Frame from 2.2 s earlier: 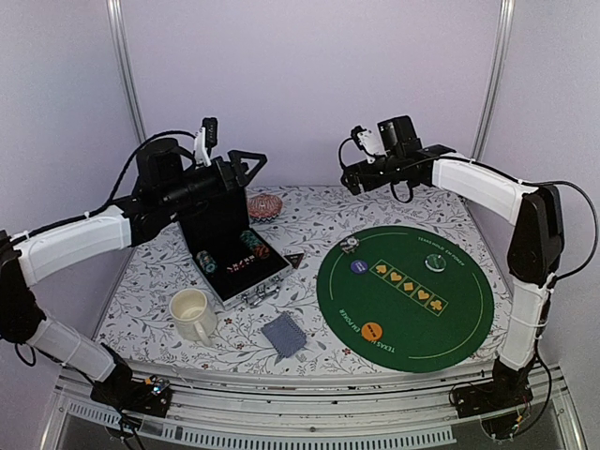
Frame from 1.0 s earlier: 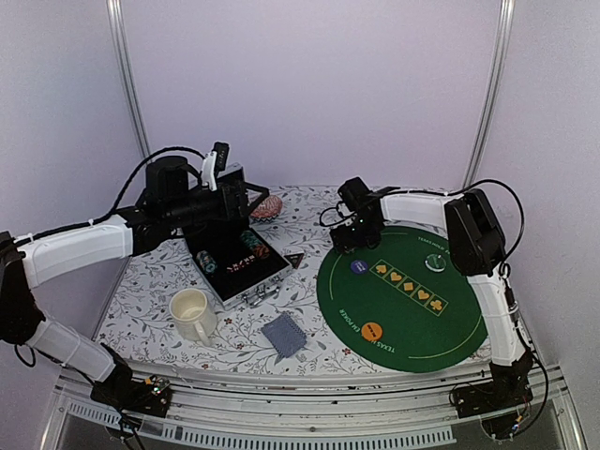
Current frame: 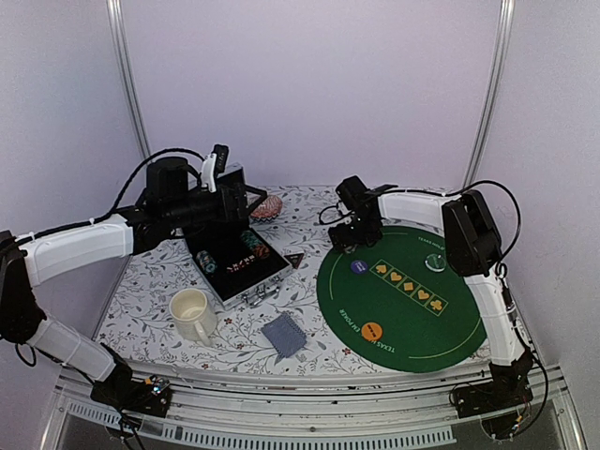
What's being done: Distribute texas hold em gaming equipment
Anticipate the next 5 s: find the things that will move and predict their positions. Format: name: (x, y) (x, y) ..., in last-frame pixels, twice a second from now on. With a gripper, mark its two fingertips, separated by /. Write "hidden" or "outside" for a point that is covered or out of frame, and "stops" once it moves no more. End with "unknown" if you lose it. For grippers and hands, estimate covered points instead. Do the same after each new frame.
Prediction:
robot's left gripper: (246, 195)/(267, 194) (248, 204)/(270, 207) (253, 239)/(272, 250) (256, 247)/(272, 259) (254, 243)/(268, 254) (255, 244)/(269, 255) (250, 238)/(265, 252) (258, 243)/(271, 254) stops
robot's right gripper: (334, 249)/(362, 240) (339, 207)/(367, 193) (354, 223)/(377, 201) (358, 232)/(380, 210) (355, 238)/(376, 217) (353, 242)/(373, 221) (350, 248)/(369, 228) (350, 252)/(369, 232) (350, 254)/(369, 234) stops

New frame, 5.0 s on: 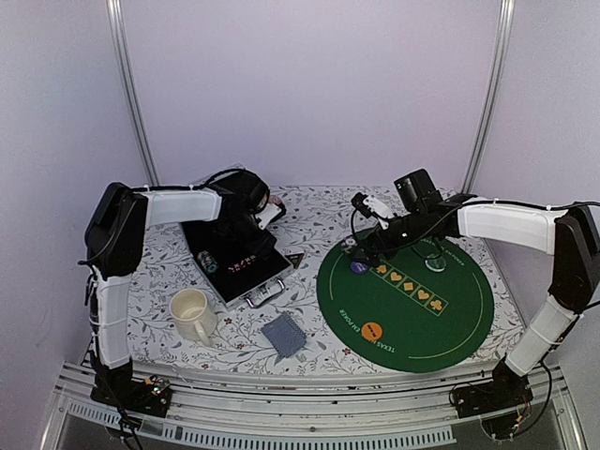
red and black poker chip stack: hidden (262, 253) hidden hidden hidden hidden (299, 252) (313, 270) (334, 297) (342, 306) hidden
robot's left gripper: (256, 241)/(271, 254) (254, 239)/(269, 253) (259, 242)/(272, 254) (255, 245)/(269, 258) (255, 248)/(265, 257) (258, 246)/(269, 254) (279, 233)/(290, 237) (328, 280)/(337, 277) (342, 310)/(350, 303) (343, 315)/(351, 307) (354, 326)/(363, 319)
robot's right gripper: (349, 257)/(368, 238) (348, 253)/(366, 234) (347, 259)/(365, 241) (347, 258)/(365, 240) (347, 260)/(365, 242) (347, 259)/(365, 241) (355, 238)/(375, 218) (364, 280)/(372, 239) (355, 318)/(351, 276) (347, 329)/(342, 292) (355, 328)/(352, 290)

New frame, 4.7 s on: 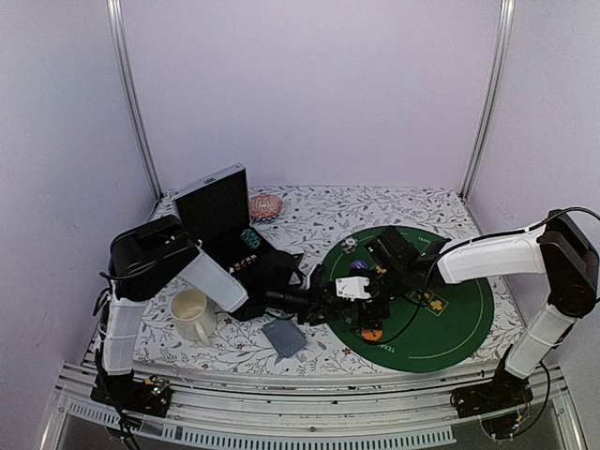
red and black poker chip stack: (342, 306) hidden hidden hidden hidden hidden hidden (354, 304) (362, 301) (366, 300) (368, 298)
robot's left gripper: (344, 316)/(352, 308) (355, 326)/(363, 319) (355, 326)/(363, 319) (354, 326)/(363, 318) (354, 324)/(362, 315) (353, 323)/(361, 314) (348, 325)/(359, 316) (345, 322)/(364, 305) (343, 321)/(362, 308) (340, 320)/(361, 310) (331, 308)/(354, 302)
robot's right gripper: (348, 328)/(344, 292) (356, 329)/(352, 291) (356, 333)/(352, 299) (354, 329)/(352, 299) (353, 324)/(352, 310) (353, 324)/(352, 310) (357, 325)/(356, 312) (352, 320)/(351, 306) (359, 316)/(359, 302) (365, 312)/(365, 298) (367, 312)/(367, 298)

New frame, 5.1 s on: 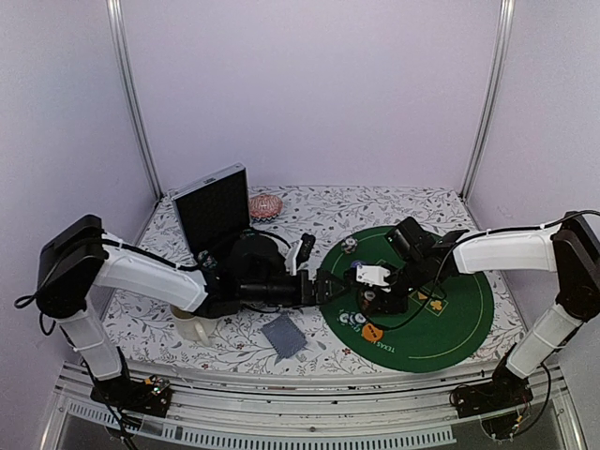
red and black poker chip stack: (368, 298) (362, 309) (360, 311) (360, 311) (360, 311) (357, 311) (351, 310) (343, 308) stops
robot's left gripper: (329, 295)/(352, 290) (300, 269)/(326, 267) (287, 263)/(313, 259) (287, 262)/(312, 259) (286, 262)/(311, 258) (285, 265)/(310, 261) (284, 265)/(309, 260) (282, 265)/(307, 261) (278, 265)/(303, 260) (274, 263)/(299, 259) (258, 253)/(285, 251)
robot's right gripper: (367, 312)/(367, 299) (361, 323)/(362, 310) (358, 325)/(358, 312) (359, 327)/(359, 310) (359, 327)/(360, 308) (358, 325)/(358, 312) (348, 325)/(348, 312) (340, 322)/(340, 309) (338, 325)/(337, 307) (338, 330)/(337, 297) (331, 305)/(332, 268)

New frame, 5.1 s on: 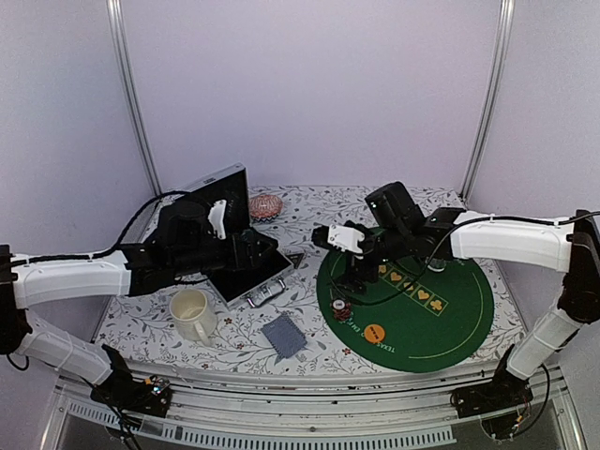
robot's left gripper: (250, 244)/(277, 242) (212, 224)/(242, 225) (206, 236)/(235, 244) (205, 240)/(234, 250) (205, 240)/(233, 250) (203, 240)/(231, 248) (202, 239)/(230, 247) (202, 239)/(230, 247) (204, 242)/(232, 250) (221, 236)/(242, 250) (283, 258)/(271, 306)
robot's right gripper: (328, 286)/(333, 247) (363, 172)/(400, 163) (333, 267)/(371, 265) (321, 298)/(357, 295) (326, 313)/(354, 309) (333, 317)/(352, 314) (332, 318)/(353, 314) (328, 319)/(355, 313) (323, 303)/(361, 293) (324, 274)/(359, 266) (359, 263)/(390, 257)

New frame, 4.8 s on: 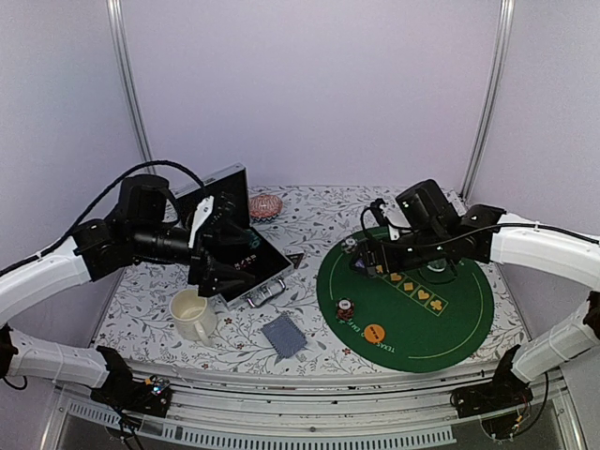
blue-backed card deck: (284, 335) (284, 335) (284, 335) (284, 335) (285, 336) (286, 336) (287, 335) (287, 330) (287, 303) (290, 257) (288, 255)
robot's left gripper: (254, 240)/(255, 279) (296, 300)/(277, 337) (288, 314)/(267, 345) (294, 317)/(272, 348) (295, 320)/(273, 350) (297, 325)/(274, 354) (295, 326)/(276, 351) (289, 328)/(277, 346) (287, 291)/(282, 315) (284, 251)/(285, 278) (281, 251)/(283, 277)
robot's right gripper: (350, 266)/(383, 260) (360, 270)/(389, 263) (358, 278)/(385, 269) (355, 283)/(381, 275) (356, 286)/(381, 278) (357, 288)/(382, 280) (357, 288)/(382, 280) (359, 285)/(385, 279) (365, 266)/(391, 267) (318, 252)/(336, 257) (294, 257)/(309, 261)

